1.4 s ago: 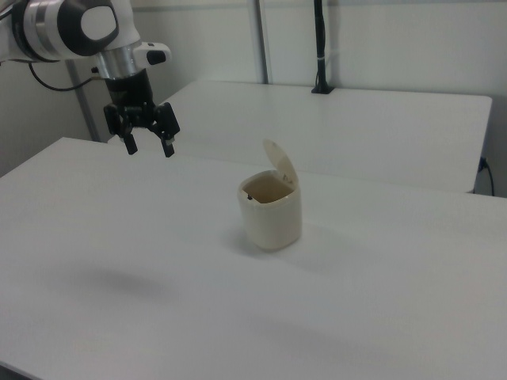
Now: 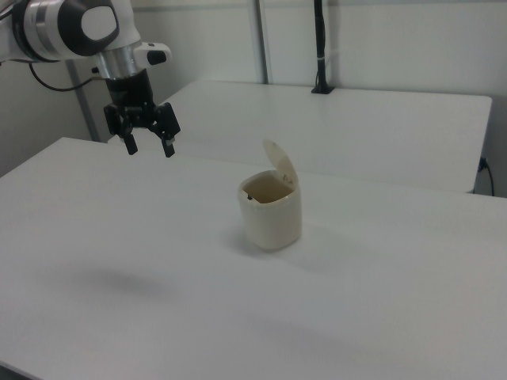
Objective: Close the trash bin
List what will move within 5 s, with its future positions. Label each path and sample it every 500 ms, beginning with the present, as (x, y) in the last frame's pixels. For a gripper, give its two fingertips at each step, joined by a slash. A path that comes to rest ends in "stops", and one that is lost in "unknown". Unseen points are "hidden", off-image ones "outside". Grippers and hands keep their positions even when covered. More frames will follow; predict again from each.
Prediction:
cream trash bin lid: (280, 163) (280, 163) (280, 163) (280, 163) (280, 163) (280, 163) (280, 163) (280, 163) (278, 166) (275, 170) (272, 174)
gripper: (170, 155)/(137, 153) (168, 157)/(140, 156) (160, 161)/(152, 161) (157, 161)/(155, 161) (157, 162)/(155, 162) (162, 162)/(160, 162) (190, 150)/(188, 150) (245, 131)/(244, 130) (288, 124)/(286, 123) (283, 135)/(281, 135) (263, 161)/(262, 160)

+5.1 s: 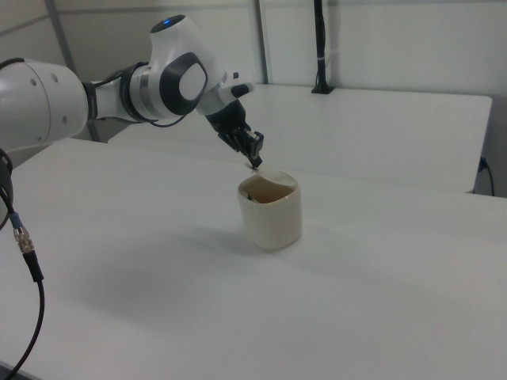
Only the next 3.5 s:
cream trash bin lid: (272, 175) (270, 180) (269, 185) stops
gripper: (260, 164)/(259, 164) (254, 176)/(254, 176) (253, 190)/(253, 190) (252, 191)/(252, 191) (252, 190)/(252, 190) (210, 154)/(208, 154) (168, 149)/(159, 148) (173, 150)/(142, 145)

